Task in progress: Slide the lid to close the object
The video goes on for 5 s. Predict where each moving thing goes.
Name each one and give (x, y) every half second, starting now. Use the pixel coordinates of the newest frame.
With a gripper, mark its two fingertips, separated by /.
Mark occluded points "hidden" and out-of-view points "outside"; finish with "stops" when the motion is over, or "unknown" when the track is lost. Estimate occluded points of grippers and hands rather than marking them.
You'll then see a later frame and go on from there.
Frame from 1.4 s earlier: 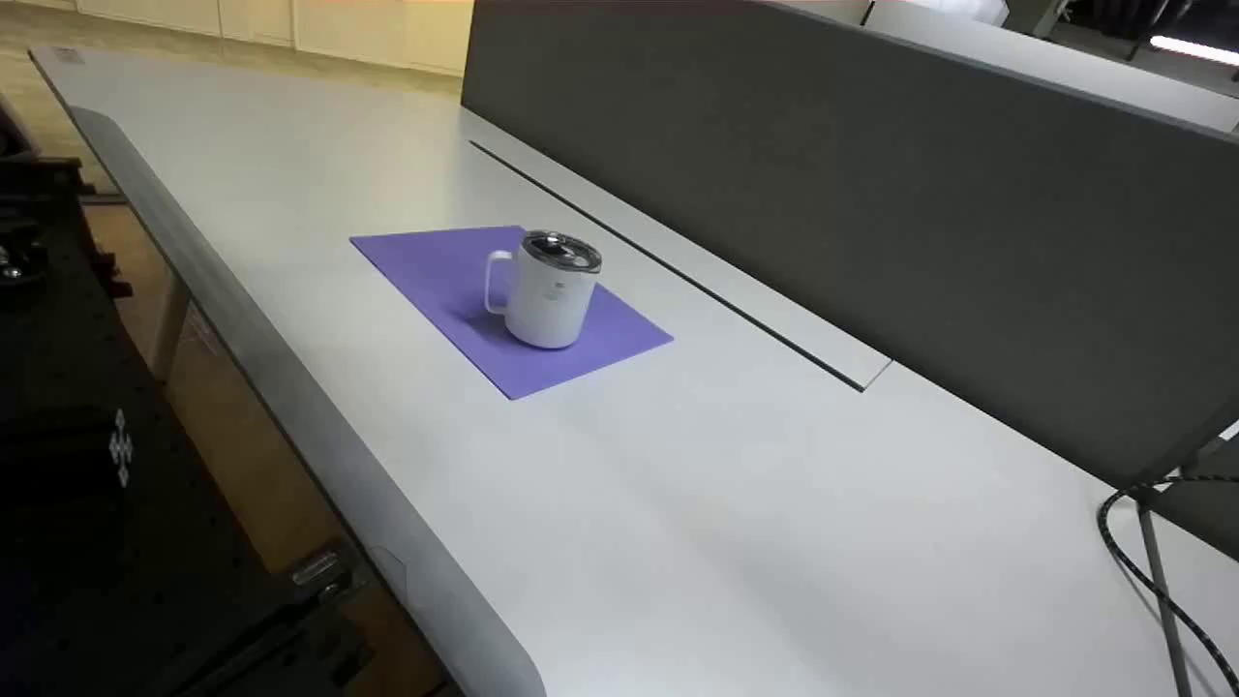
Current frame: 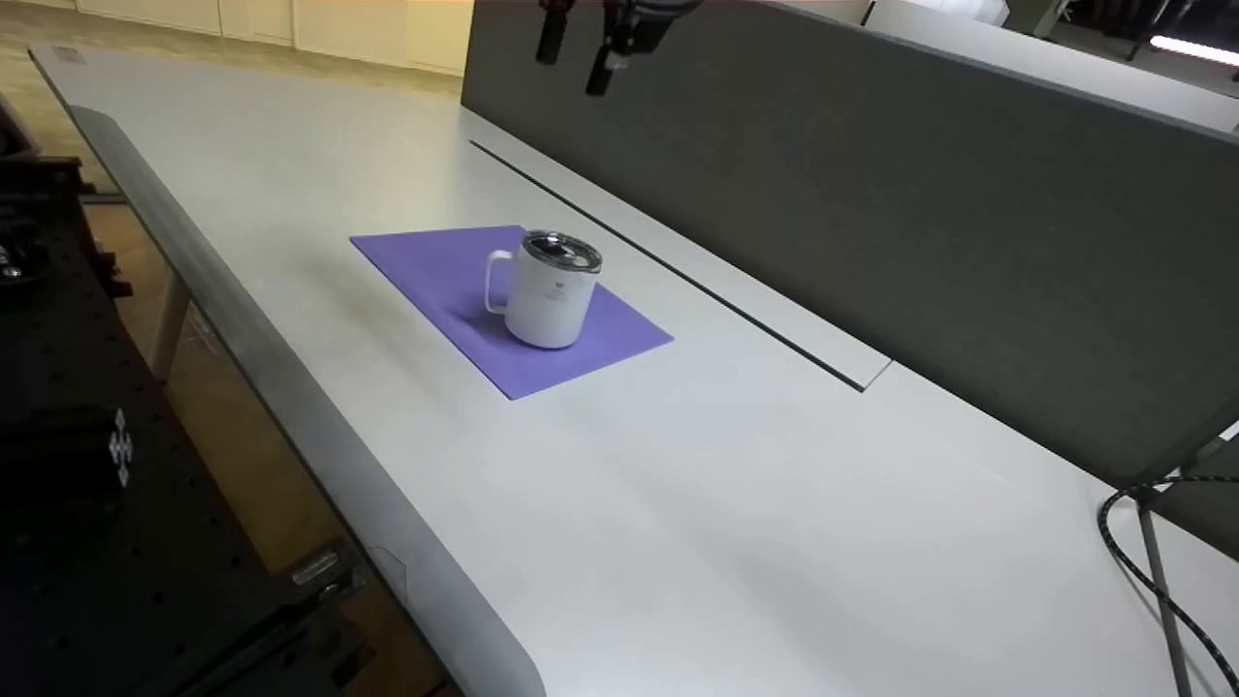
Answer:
robot gripper: (546, 62)/(594, 93) (518, 151)/(532, 161) (531, 212)/(539, 215) (536, 241)/(544, 245) (544, 238)/(551, 242) stops

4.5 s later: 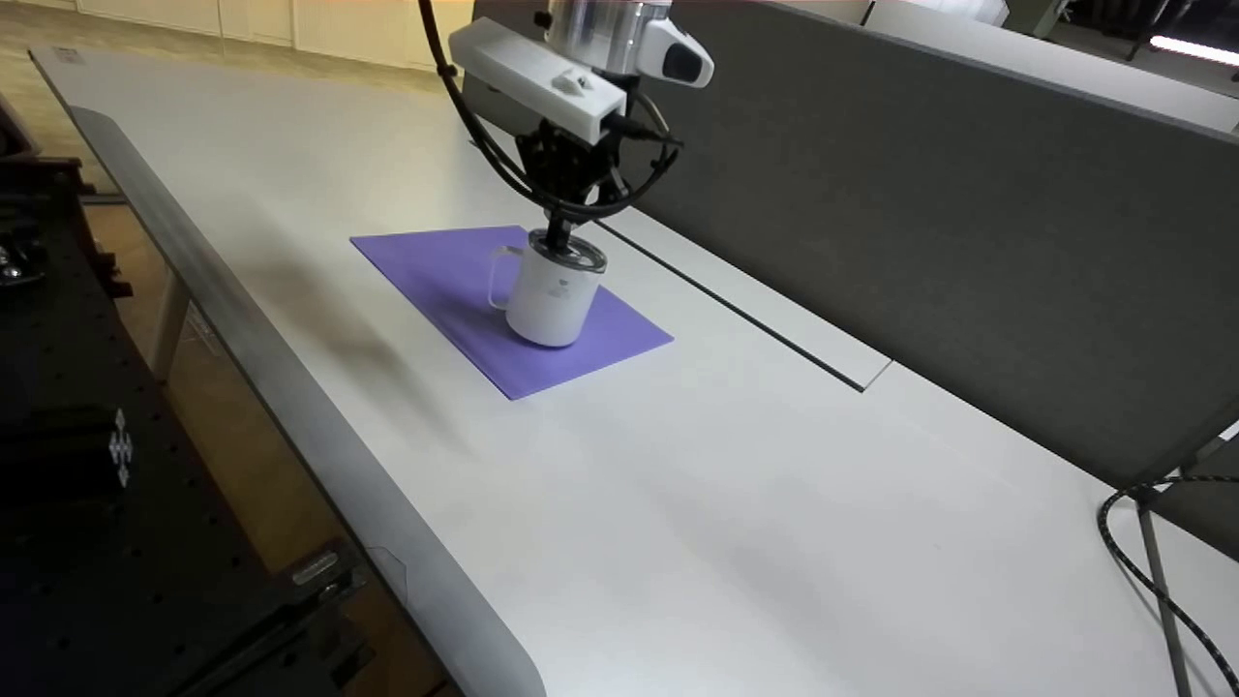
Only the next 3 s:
robot gripper: (552, 246)/(560, 250) (549, 246)/(557, 250) (549, 247)/(556, 250) (551, 249)/(559, 253) (553, 251)/(561, 255) (565, 229)/(573, 234) (583, 203)/(591, 209)

